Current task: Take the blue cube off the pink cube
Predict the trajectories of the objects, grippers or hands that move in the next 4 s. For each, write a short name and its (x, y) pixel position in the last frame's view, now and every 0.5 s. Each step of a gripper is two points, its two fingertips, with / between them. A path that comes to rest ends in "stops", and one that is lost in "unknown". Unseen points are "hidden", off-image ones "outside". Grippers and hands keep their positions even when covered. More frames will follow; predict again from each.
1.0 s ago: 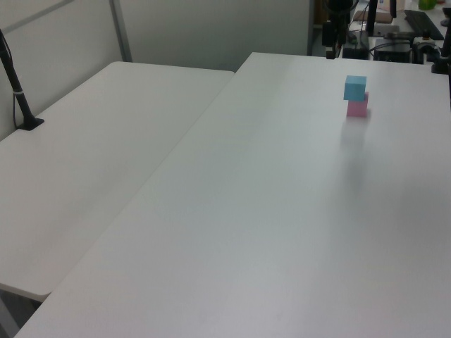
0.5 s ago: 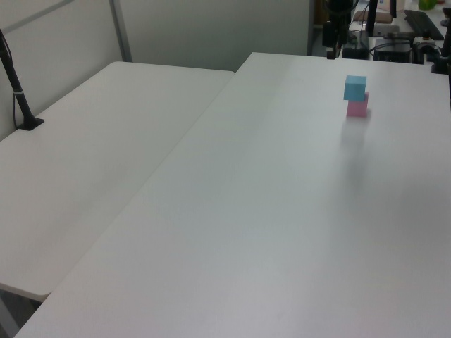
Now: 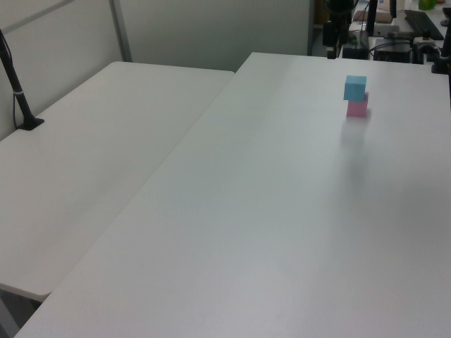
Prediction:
blue cube: (355, 88) (355, 88) (355, 88) (355, 88) (355, 88) (354, 88) (342, 92) (305, 123) (300, 151)
gripper: (343, 44)/(332, 58) (347, 42)/(340, 56) (355, 51)/(349, 64) (359, 68)/(354, 82) (359, 74)/(354, 88) (359, 79)/(354, 92) (349, 82)/(347, 91) (306, 122)/(302, 133) (302, 144)/(296, 160)

